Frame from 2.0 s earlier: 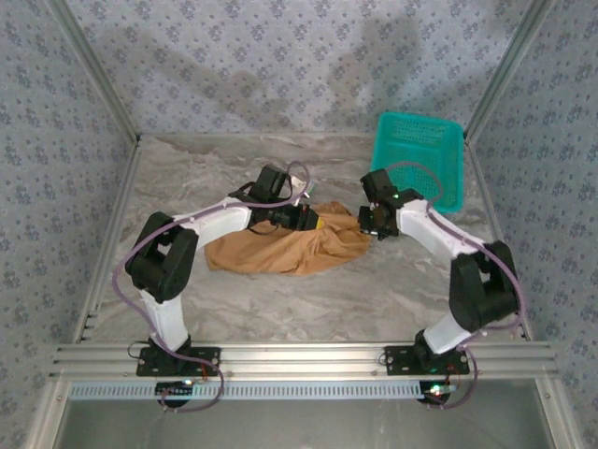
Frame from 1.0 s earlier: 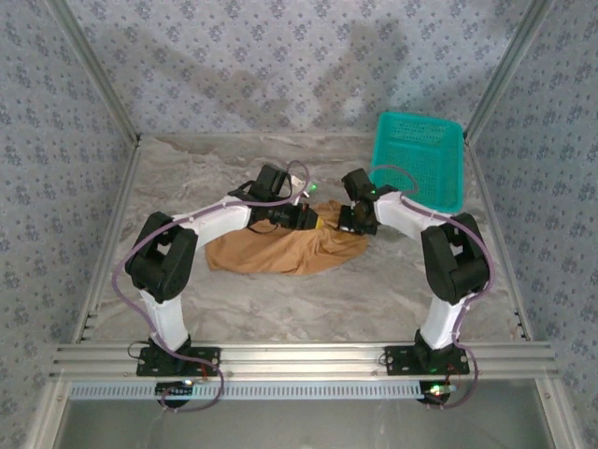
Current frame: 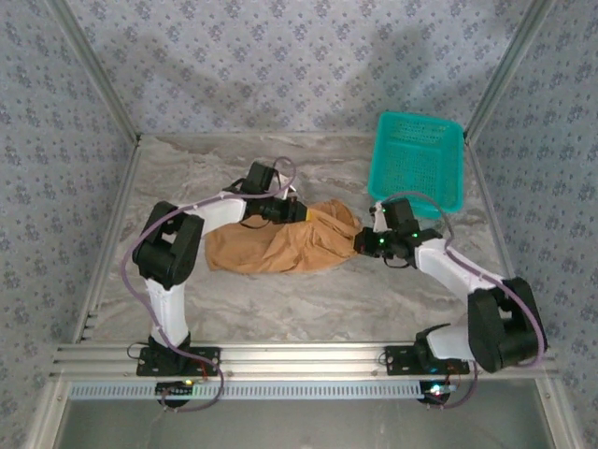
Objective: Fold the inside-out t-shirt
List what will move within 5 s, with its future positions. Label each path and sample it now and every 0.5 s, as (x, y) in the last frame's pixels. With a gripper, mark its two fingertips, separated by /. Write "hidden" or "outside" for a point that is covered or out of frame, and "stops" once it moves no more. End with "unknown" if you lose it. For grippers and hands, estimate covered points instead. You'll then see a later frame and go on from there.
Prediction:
robot's left gripper: (307, 218)/(309, 218) (303, 214)/(312, 220) (322, 222)/(330, 230) (321, 214)/(329, 220) (326, 218)/(334, 223) (329, 209)/(329, 209) (323, 201)/(323, 201) (323, 212)/(323, 212) (320, 216)/(320, 216) (315, 227)/(315, 227) (323, 226)/(323, 226)
robot's right gripper: (355, 244)/(355, 244) (349, 220)/(349, 220) (348, 221)/(348, 221) (346, 223)/(346, 223) (345, 225)/(345, 225) (349, 223)/(349, 223) (352, 219)/(352, 219) (338, 224)/(352, 224) (337, 221)/(337, 221) (338, 218)/(338, 218) (357, 226)/(357, 226)

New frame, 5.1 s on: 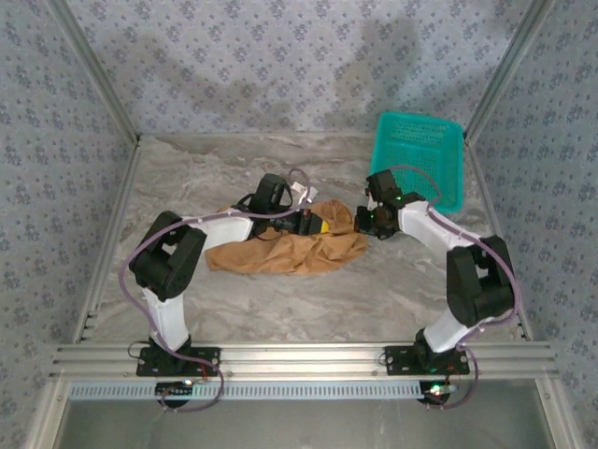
robot's left gripper: (327, 228)/(327, 228) (330, 226)/(330, 226) (329, 224)/(329, 224) (322, 212)/(322, 212) (325, 212)/(325, 212) (337, 228)/(337, 228) (341, 238)/(341, 238) (339, 239)/(339, 239) (334, 239)/(334, 239) (325, 229)/(328, 229) (326, 231)/(328, 231)
robot's right gripper: (359, 227)/(363, 228) (343, 228)/(343, 228) (338, 235)/(348, 238) (337, 204)/(337, 204) (359, 221)/(359, 221) (373, 230)/(374, 230) (351, 242)/(363, 243) (349, 231)/(362, 233) (350, 232)/(350, 232) (348, 212)/(348, 212) (351, 218)/(362, 225)

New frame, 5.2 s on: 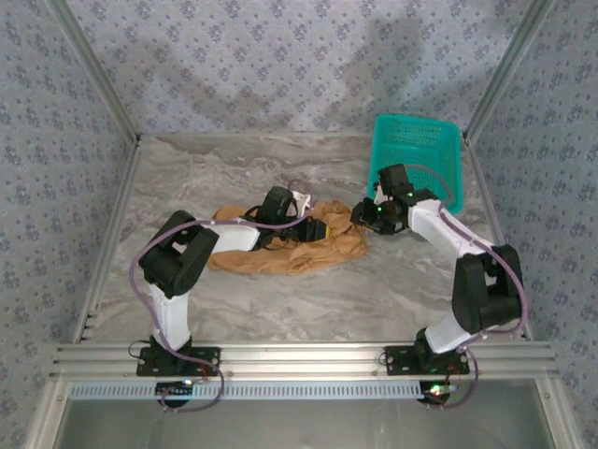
orange t-shirt: (285, 240) (285, 240) (285, 240) (285, 240) (281, 240) (271, 240) (262, 239) (261, 242) (257, 243) (261, 242) (264, 241)
robot's left gripper: (325, 232)/(329, 232) (325, 232)/(330, 232) (325, 231)/(330, 231) (323, 233)/(329, 233) (319, 227)/(325, 227) (293, 219)/(295, 218) (277, 219)/(278, 218) (276, 222)/(277, 222) (267, 222)/(267, 222) (249, 217)/(259, 213) (202, 266)/(221, 258)
robot's right gripper: (354, 221)/(364, 226) (355, 235)/(358, 236) (351, 231)/(357, 233) (345, 228)/(354, 231) (344, 226)/(344, 226) (347, 222)/(347, 222) (340, 230)/(347, 232) (296, 220)/(309, 220) (322, 215)/(322, 215) (356, 224)/(356, 224) (365, 209)/(365, 209)

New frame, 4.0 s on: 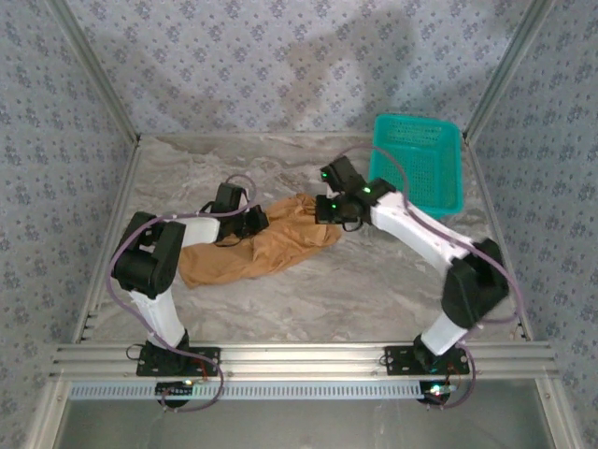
orange t-shirt: (257, 243) (261, 242) (264, 241) (268, 240) (284, 206) (295, 214) (300, 226) (298, 223) (294, 212) (276, 196) (272, 175)
robot's left gripper: (267, 222)/(267, 222) (249, 217)/(259, 213) (201, 268)/(221, 259) (209, 267)/(209, 267) (181, 202)/(181, 202) (158, 152)/(158, 152) (207, 210)/(216, 204) (205, 248)/(218, 240) (218, 246)/(218, 246) (134, 148)/(134, 148) (117, 128)/(117, 128)
robot's right gripper: (322, 215)/(322, 215) (356, 224)/(357, 224) (365, 209)/(365, 209) (372, 207)/(372, 207) (395, 165)/(395, 165) (424, 132)/(425, 132) (379, 173)/(379, 173) (372, 166)/(372, 166) (373, 165)/(373, 165) (412, 146)/(412, 146) (435, 121)/(435, 121)

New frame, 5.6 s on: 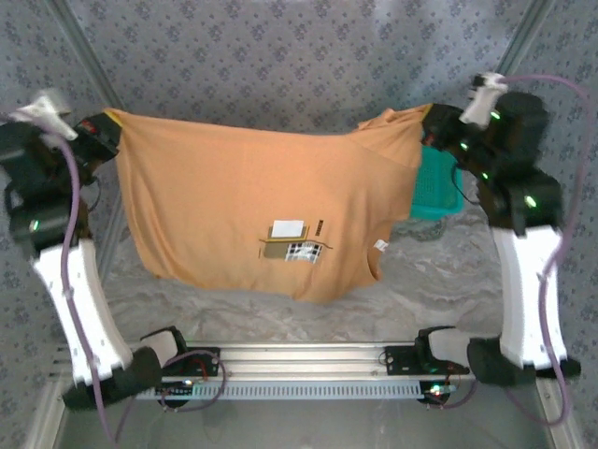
orange t-shirt: (269, 203) (272, 254) (266, 238) (260, 223) (256, 213) (253, 211) stops
robot's left gripper: (113, 116)/(113, 116) (160, 173)/(169, 164) (230, 228)/(241, 223) (226, 226)/(233, 220) (216, 208)/(225, 202) (238, 254)/(248, 251) (257, 269)/(267, 265) (279, 262)/(281, 261) (287, 243)/(287, 243) (281, 239)/(281, 239) (280, 238)/(280, 238)
robot's right gripper: (428, 110)/(428, 110) (343, 127)/(357, 132) (329, 229)/(343, 230) (332, 242)/(341, 242) (328, 197)/(337, 198) (299, 271)/(316, 270) (306, 255)/(306, 255) (308, 249)/(308, 249) (311, 204)/(311, 204) (314, 219)/(329, 219) (299, 237)/(300, 238)

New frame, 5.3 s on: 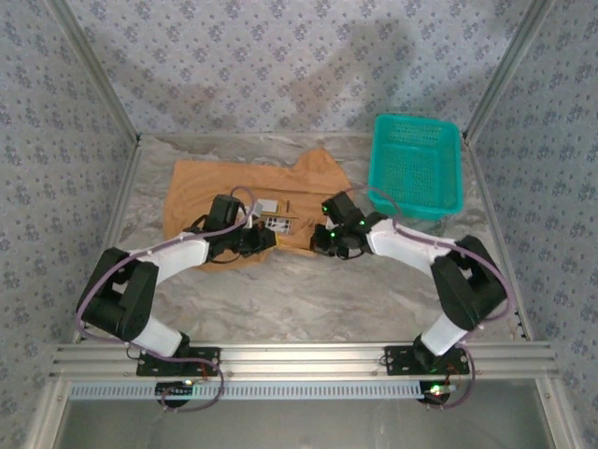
robot's left gripper: (278, 241)/(278, 241) (279, 239)/(291, 241) (303, 257)/(312, 268) (303, 257)/(306, 262) (299, 250)/(307, 259) (299, 248)/(308, 257) (299, 253)/(299, 253) (295, 226)/(295, 226) (293, 225)/(299, 227) (299, 258)/(308, 269) (306, 254)/(307, 255)
robot's right gripper: (313, 248)/(313, 248) (314, 259)/(329, 261) (352, 251)/(366, 256) (352, 253)/(362, 257) (330, 257)/(341, 260) (331, 256)/(342, 259) (317, 258)/(327, 261) (322, 254)/(322, 254) (335, 269)/(335, 269) (336, 258)/(336, 258) (337, 257)/(337, 257)

